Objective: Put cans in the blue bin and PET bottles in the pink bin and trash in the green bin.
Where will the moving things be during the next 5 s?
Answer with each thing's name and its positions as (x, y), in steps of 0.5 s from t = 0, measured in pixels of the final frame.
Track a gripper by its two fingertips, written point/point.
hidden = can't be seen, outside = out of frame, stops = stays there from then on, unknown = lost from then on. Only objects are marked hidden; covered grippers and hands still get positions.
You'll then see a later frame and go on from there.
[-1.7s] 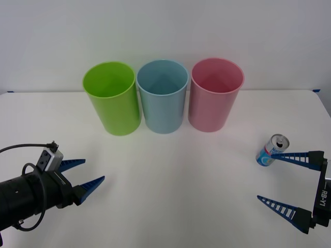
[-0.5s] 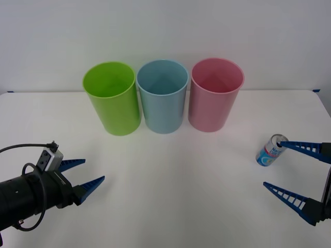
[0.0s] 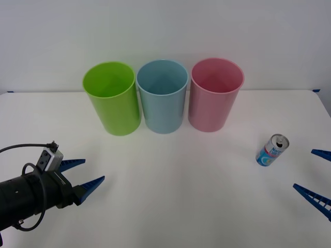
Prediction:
robot's right gripper: (296, 184)/(312, 152) (300, 195)/(318, 168) (287, 187)/(310, 168) (278, 178)/(305, 167) (271, 176)/(298, 167) (263, 167)/(291, 159) (259, 159)/(286, 153) (254, 153)/(281, 149) (253, 149)/(281, 146) (261, 148)/(273, 147) (265, 147)/(268, 146)

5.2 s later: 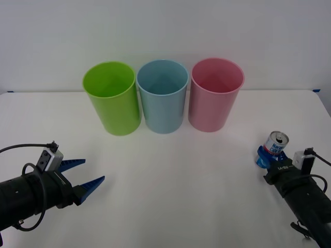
blue and white cider can: (273, 149) (282, 148) (295, 145) (277, 105) (253, 64) (210, 43) (179, 35) (173, 40) (166, 44) (161, 53) (165, 106)
robot's right gripper: (265, 146)/(267, 145) (272, 144)/(275, 143) (282, 139)/(285, 138) (275, 110)/(278, 108) (239, 62)/(242, 60) (199, 41)/(202, 40) (171, 35)/(173, 33) (157, 42)/(159, 40) (155, 48)/(157, 47) (149, 53)/(161, 45) (142, 58)/(169, 40)

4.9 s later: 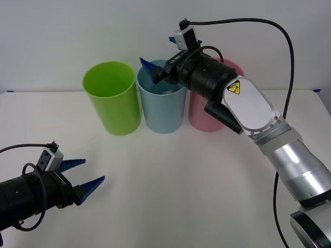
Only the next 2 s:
robot's right gripper: (142, 58)/(168, 40) (156, 55)/(181, 35) (198, 96)/(220, 70) (227, 148)/(246, 119) (243, 183)/(259, 151)

